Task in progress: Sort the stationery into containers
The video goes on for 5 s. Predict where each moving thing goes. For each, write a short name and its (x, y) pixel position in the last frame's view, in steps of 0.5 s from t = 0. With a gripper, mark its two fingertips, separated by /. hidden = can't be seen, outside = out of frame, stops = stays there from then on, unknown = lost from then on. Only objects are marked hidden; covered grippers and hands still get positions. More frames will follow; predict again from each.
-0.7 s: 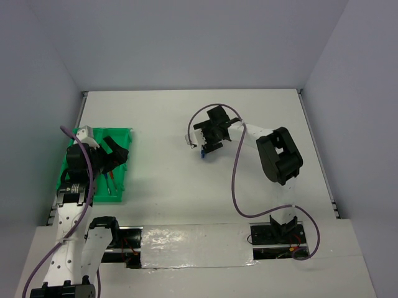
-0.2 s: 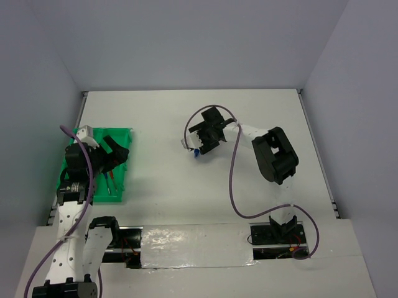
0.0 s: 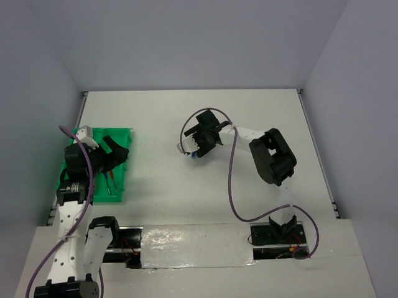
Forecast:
clear bottle with blue cap: (199, 146) (191, 147) (183, 149) (179, 151) (178, 141) (178, 138) (176, 144) (173, 152) (172, 154) (165, 144) hidden
robot's left gripper: (110, 159)/(127, 149) (111, 158)/(128, 149) (110, 158)/(127, 149) (110, 158)/(127, 149) (115, 156)/(132, 148) (146, 137)/(154, 143) (172, 144)/(176, 156) (171, 140)/(177, 149) (174, 142)/(176, 146) (171, 140)/(175, 144) (124, 107)/(133, 105)
robot's right gripper: (204, 146)/(196, 132) (194, 147)/(186, 135) (186, 146)/(186, 145) (185, 153)/(182, 148) (182, 150)/(183, 144) (179, 145)/(182, 140) (173, 147)/(176, 143) (171, 155)/(173, 150) (169, 159)/(172, 154) (167, 164)/(173, 148) (198, 174)/(207, 156)

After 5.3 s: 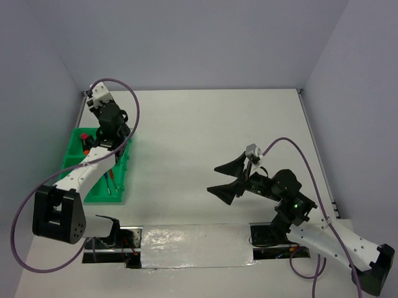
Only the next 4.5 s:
robot's left gripper: (95, 104)/(103, 99) (97, 125)/(104, 120) (102, 133)/(108, 128) (98, 137)/(114, 126) (96, 120)/(114, 107) (82, 114)/(106, 100) (67, 158)/(94, 148) (68, 172)/(95, 164) (65, 173)/(92, 164) (65, 174)/(92, 165)
robot's right gripper: (207, 187)/(214, 168) (210, 196)/(213, 174) (210, 197)/(213, 175) (209, 197)/(212, 175) (205, 195)/(210, 175) (240, 141)/(263, 135) (288, 148)/(314, 147) (299, 159)/(324, 159) (297, 160)/(322, 159) (293, 160)/(318, 159)

